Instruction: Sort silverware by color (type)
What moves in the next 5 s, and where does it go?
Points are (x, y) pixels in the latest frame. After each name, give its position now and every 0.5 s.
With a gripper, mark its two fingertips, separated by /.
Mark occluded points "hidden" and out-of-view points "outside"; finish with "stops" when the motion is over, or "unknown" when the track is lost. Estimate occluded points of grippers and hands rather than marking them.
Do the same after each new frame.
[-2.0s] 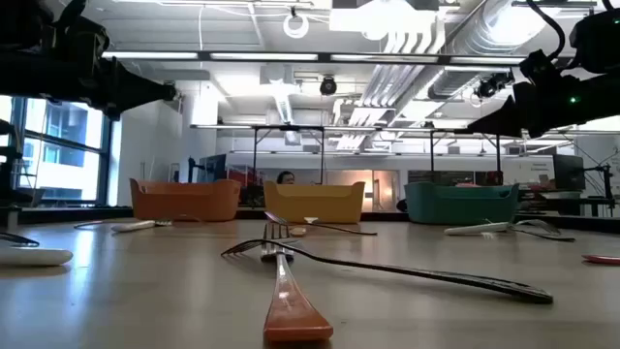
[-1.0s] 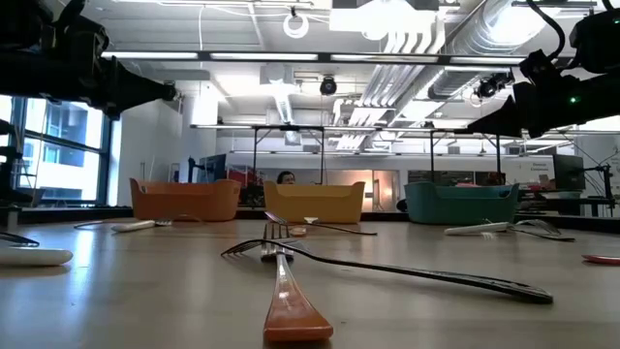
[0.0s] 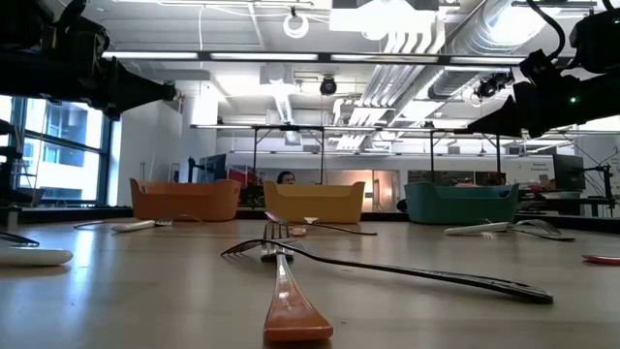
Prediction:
silver metal fork: (320, 226) (320, 226) (320, 226) (320, 226) (320, 226) (320, 226) (320, 226) (315, 223) (304, 217) (270, 214) (252, 225)
robot's left gripper: (170, 93)/(170, 93) (165, 82)/(165, 82) (167, 107)/(167, 107) (176, 144)/(176, 144) (169, 150)/(169, 150) (161, 176)/(161, 176) (232, 178)/(230, 179) (280, 196)/(278, 200) (276, 218)/(269, 224) (236, 224)/(228, 230) (261, 188)/(257, 190)

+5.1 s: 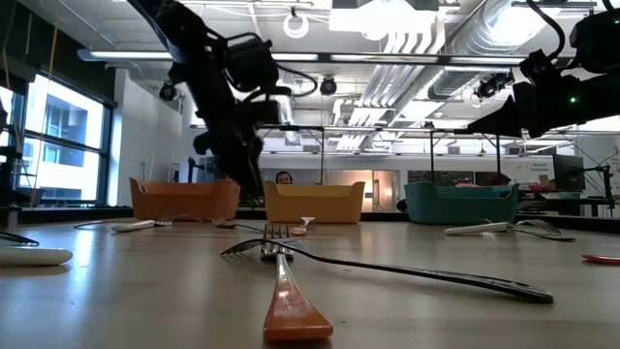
silver metal fork: (249, 228) (241, 228) (239, 228) (233, 227) (237, 195) (216, 150) (184, 175) hidden hidden hidden hidden
robot's left gripper: (260, 196)/(256, 198) (241, 224)/(231, 227) (230, 226)/(218, 228) (222, 231)/(220, 231) (229, 194)/(229, 194) (210, 153)/(210, 153) (187, 178)/(187, 178) (181, 206)/(182, 207) (202, 178)/(202, 178) (212, 157)/(212, 157) (213, 152)/(213, 152)
robot's right gripper: (469, 129)/(469, 129) (469, 129)/(469, 129) (469, 129)/(469, 129) (469, 129)/(469, 129) (469, 129)/(469, 129) (469, 129)/(469, 129) (469, 129)/(469, 129) (469, 129)/(469, 129) (469, 129)/(469, 129) (468, 126)/(468, 126) (463, 92)/(463, 92)

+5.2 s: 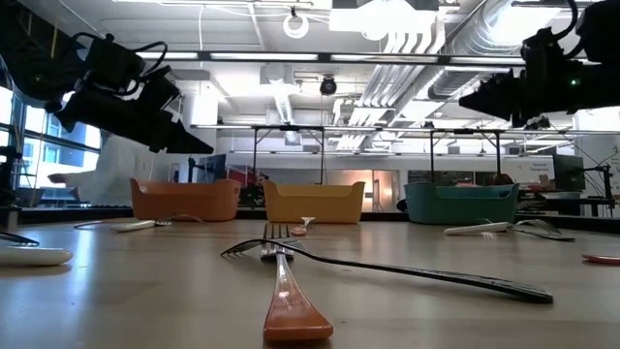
white-handled fork: (500, 228) (500, 228) (500, 228) (500, 228) (500, 228) (499, 228) (485, 223) (417, 200) (350, 177) hidden hidden
robot's left gripper: (213, 151)/(213, 151) (214, 151)/(214, 151) (214, 149)/(214, 149) (215, 145)/(215, 145) (215, 146)/(215, 146) (210, 160)/(210, 160) (202, 176)/(202, 176) (204, 173)/(204, 173) (208, 165)/(208, 165) stops
robot's right gripper: (459, 103)/(459, 103) (452, 126)/(452, 128) (438, 121)/(439, 124) (460, 180)/(461, 181) (491, 214)/(486, 209) (504, 238)/(496, 232) (502, 238)/(502, 238) (433, 171)/(433, 171) (333, 160)/(333, 160) (313, 195)/(314, 195) (312, 201)/(314, 201)

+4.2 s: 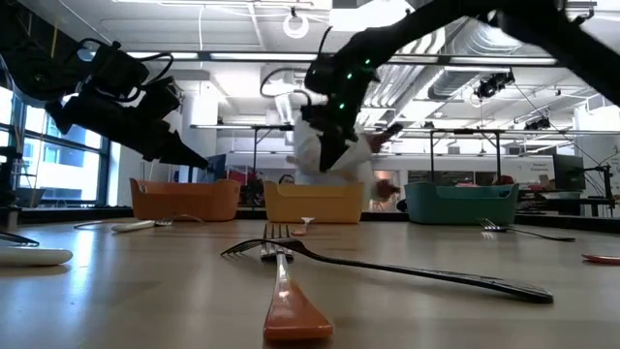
orange-handled fork: (610, 260) (610, 260) (610, 260) (610, 260) (610, 260) (610, 260) (610, 260) (610, 260) (610, 259) (609, 258) (602, 244)
robot's right gripper: (321, 172)/(322, 172) (314, 201)/(315, 201) (312, 202)/(315, 201) (286, 161)/(286, 161) (250, 173)/(250, 173) (317, 150)/(317, 150) (480, 158)/(479, 159) (618, 167)/(591, 172) outside outside outside

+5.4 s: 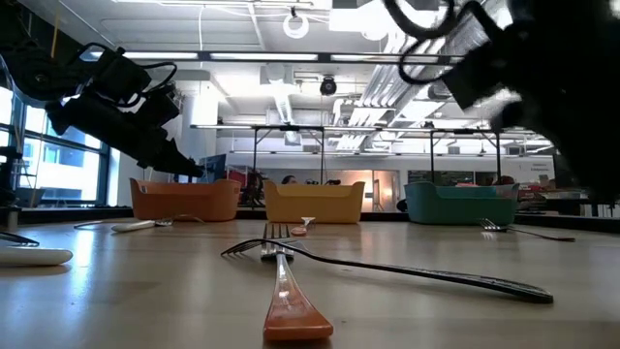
orange-handled fork: (586, 196) (488, 150) (452, 163) hidden hidden hidden hidden hidden hidden hidden hidden
robot's left gripper: (202, 176)/(202, 176) (202, 175)/(202, 175) (203, 175)/(203, 175) (203, 174)/(203, 174) (206, 170)/(206, 170) (212, 174)/(212, 174) (147, 174)/(145, 174) (49, 172)/(11, 167) outside outside outside
robot's right gripper: (607, 199)/(606, 199) (460, 137)/(460, 137) (432, 167)/(432, 167) (451, 200)/(451, 200) (450, 203)/(450, 201) (393, 156)/(393, 156) (370, 118)/(371, 118) (363, 110)/(363, 110) (365, 116)/(365, 116) stops

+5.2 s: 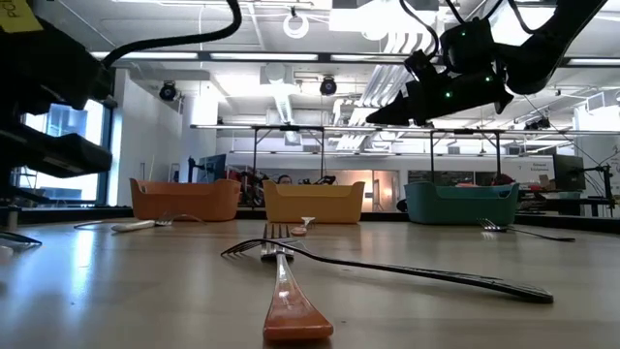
white-handled fork: (3, 254) (61, 173) (246, 119) (293, 152) (311, 183) hidden hidden hidden hidden hidden hidden
silver metal fork: (14, 238) (12, 197) hidden hidden hidden hidden hidden hidden hidden hidden hidden
robot's left gripper: outside (62, 170)/(56, 170) (253, 120)/(253, 120) (310, 149)/(310, 149) (312, 188)/(312, 188) (309, 190)/(310, 192) (280, 166)/(280, 166) (199, 144)/(199, 144) (167, 152)/(167, 152) (147, 201)/(146, 203) (140, 220)/(137, 223)

